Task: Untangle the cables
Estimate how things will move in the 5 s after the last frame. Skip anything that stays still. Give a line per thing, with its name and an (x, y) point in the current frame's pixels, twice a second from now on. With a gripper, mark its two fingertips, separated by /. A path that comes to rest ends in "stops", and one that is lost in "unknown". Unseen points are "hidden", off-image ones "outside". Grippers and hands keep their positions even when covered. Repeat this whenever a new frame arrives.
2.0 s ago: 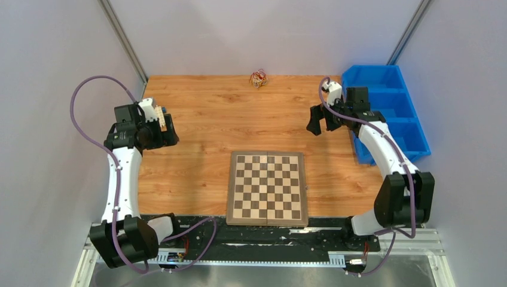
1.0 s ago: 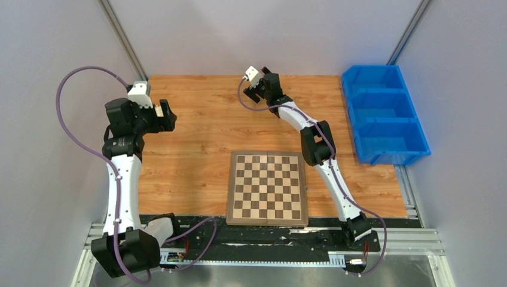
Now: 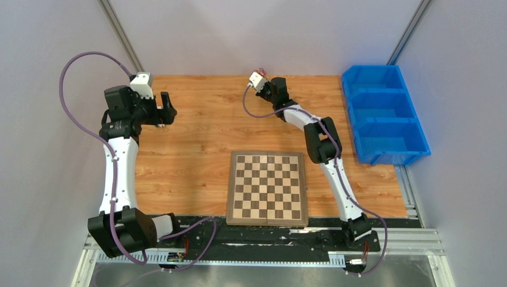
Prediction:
yellow cable: (258, 78) (258, 78) (258, 78) (260, 78) (260, 78) (262, 78) (270, 78) (269, 91) (263, 97) (261, 97) (262, 91)
red cable: (260, 75) (258, 77) (259, 77) (261, 77) (261, 77) (263, 78) (271, 78) (270, 90) (264, 96) (265, 96) (283, 90)
white cable: (260, 76) (258, 78) (259, 78) (261, 78) (261, 78) (262, 78) (270, 78) (269, 91) (263, 97) (263, 98) (279, 90)
robot's left gripper: (154, 110)/(176, 111) (183, 104)/(201, 106) (238, 92)/(249, 85) (250, 87)/(259, 77) (250, 81)/(256, 73) (256, 76)/(256, 76) (265, 74)/(265, 74) (264, 90)/(264, 90) (258, 93)/(258, 93) (258, 95)/(258, 95) (247, 93)/(247, 93)
robot's right gripper: (263, 86)/(263, 85) (265, 61)/(269, 57) (285, 93)/(302, 83) (295, 88)/(314, 79) (297, 86)/(317, 78) (298, 86)/(318, 78) (290, 95)/(305, 88) (276, 102)/(285, 90) (277, 103)/(281, 98) (263, 109)/(268, 96) (276, 97)/(277, 96)

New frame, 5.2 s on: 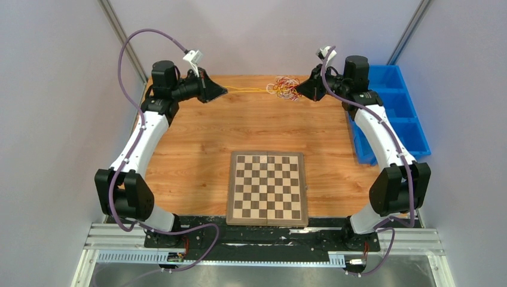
yellow cable: (262, 90) (264, 97) (267, 106) (266, 113) (259, 112) (248, 104) (244, 109) (244, 109) (245, 106) (246, 102) (250, 101)
red cable: (288, 88) (281, 95) (273, 103) (267, 110) (263, 107) (260, 91) (258, 94) (254, 100) (254, 97) (255, 94) (255, 94)
white cable: (284, 88) (279, 96) (272, 105) (266, 113) (260, 113) (258, 97) (257, 101) (255, 108) (255, 103) (256, 98) (259, 101)
robot's left gripper: (225, 90)/(225, 90) (166, 110)/(166, 110) (207, 94)/(219, 103) (253, 101)/(259, 115) (252, 109)/(252, 109) (254, 95)/(254, 95) (252, 98)/(252, 98) (244, 101)/(244, 101) (251, 101)/(251, 101) (253, 99)/(253, 99) (250, 95)/(250, 95)
robot's right gripper: (297, 88)/(298, 88) (334, 83)/(335, 83) (295, 97)/(295, 97) (270, 113)/(271, 111) (276, 110)/(285, 94) (265, 98)/(273, 92) (277, 88)/(277, 87) (285, 97)/(296, 92) (257, 104)/(263, 94) (260, 91)/(261, 91) (264, 112)/(270, 103)

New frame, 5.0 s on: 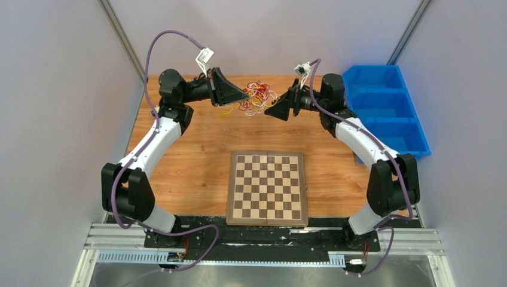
yellow cable: (250, 101) (249, 100) (249, 100) (253, 97) (246, 113) (243, 128) (249, 125) (249, 114) (243, 111) (239, 105) (234, 93)
red cable: (255, 94) (257, 92) (257, 93) (262, 93) (256, 112) (251, 126) (253, 124) (257, 116) (254, 113) (252, 106) (252, 95)
white cable: (259, 101) (256, 100) (259, 95) (277, 90) (269, 120) (258, 143) (254, 138) (260, 124) (254, 125) (255, 115) (280, 108)
robot's left gripper: (250, 95)/(250, 95) (252, 95)/(252, 95) (252, 98)/(252, 98) (239, 101)/(239, 101) (212, 99)/(212, 99) (244, 109)/(244, 109) (246, 103)/(246, 103) (243, 103)/(243, 103) (244, 100)/(244, 100) (231, 87)/(231, 87) (200, 71)/(200, 71)
robot's right gripper: (264, 112)/(271, 103) (259, 99)/(260, 93) (272, 88)/(273, 87) (308, 84)/(308, 84) (316, 93)/(330, 89) (248, 123)/(251, 105) (244, 130)/(245, 113) (268, 104)/(273, 88) (256, 136)/(256, 114) (264, 121)/(265, 120) (297, 116)/(297, 115)

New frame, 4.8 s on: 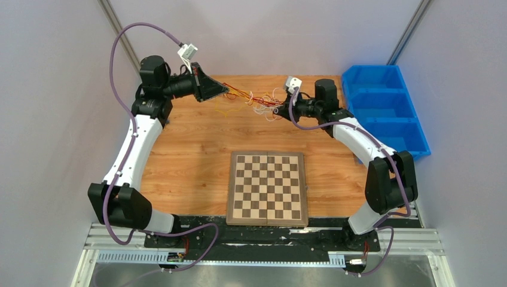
yellow cable: (236, 98) (231, 88) (217, 72) (212, 59) (215, 80) (230, 121) (236, 136) (245, 118) (214, 83) (197, 77) (137, 68)
red cable: (255, 98) (248, 92) (234, 78) (225, 65) (229, 85) (225, 124) (224, 140) (226, 136) (270, 132) (281, 131) (289, 132)
white cable: (268, 105) (293, 112) (298, 118) (296, 111) (301, 116) (279, 122) (267, 127) (278, 120) (300, 125) (302, 126) (308, 127)
robot's left gripper: (226, 87)/(226, 87) (186, 64)/(186, 64) (157, 47)/(157, 47) (144, 16)/(144, 16) (149, 20)/(149, 20) (178, 112)/(192, 114) (242, 113)/(250, 122) (242, 105)/(242, 105) (183, 52)/(183, 52) (165, 61)/(165, 61) outside
robot's right gripper: (275, 113)/(275, 112) (310, 120)/(310, 119) (313, 119)/(314, 119) (313, 115)/(314, 114) (314, 119)/(314, 118) (288, 117)/(289, 117) (271, 119)/(272, 119) (288, 115)/(288, 115) (320, 129)/(321, 129) (308, 121)/(308, 121) (329, 132)/(329, 132)

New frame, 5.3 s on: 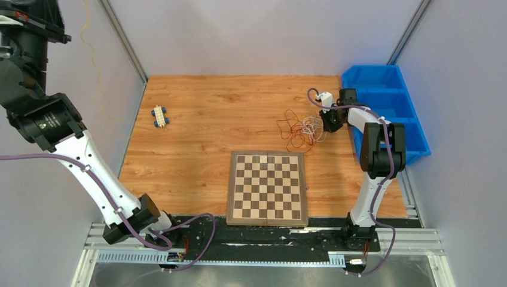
yellow cable: (93, 60) (141, 79) (194, 86) (197, 87) (199, 91) (208, 91) (225, 88) (245, 79) (289, 58) (341, 48) (367, 59)
red cable: (295, 132) (289, 131) (284, 129) stops
white cable: (313, 128) (305, 128) stops
robot's left gripper: outside (134, 34)/(134, 34) (180, 37)/(180, 37) (184, 27)/(184, 27) (183, 25)/(183, 25) (143, 52)/(143, 52) (195, 118)/(195, 118) (225, 106)/(228, 107) (201, 90)/(214, 92) (204, 92)/(215, 94) (205, 100)/(217, 101)
robot's right gripper: (323, 130)/(324, 129) (291, 122)/(301, 112) (238, 113)/(242, 94) (202, 121)/(206, 109) (196, 114)/(199, 103) (216, 96)/(216, 95) (231, 57)/(231, 56) (244, 43)/(244, 43) (305, 21)/(305, 21) (363, 11)/(364, 10) (392, 25)/(393, 25)

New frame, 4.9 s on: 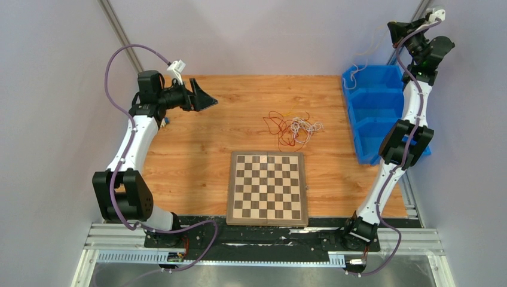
yellow cable: (365, 59) (369, 69) (365, 81) (357, 85) (353, 86) (354, 86) (357, 86) (362, 85) (367, 84) (367, 83) (362, 84)
robot's left gripper: (205, 100)/(217, 101) (205, 101)/(217, 102) (211, 101)/(223, 104) stops
robot's right gripper: (390, 23)/(390, 23) (393, 43)/(408, 38) (355, 77)/(370, 72) (325, 87)/(337, 82) (336, 80)/(347, 73) (327, 100)/(337, 95) (328, 95)/(332, 94) (334, 91)/(335, 90) (363, 78)/(364, 78) (362, 75)/(376, 71) (365, 69)/(381, 63)

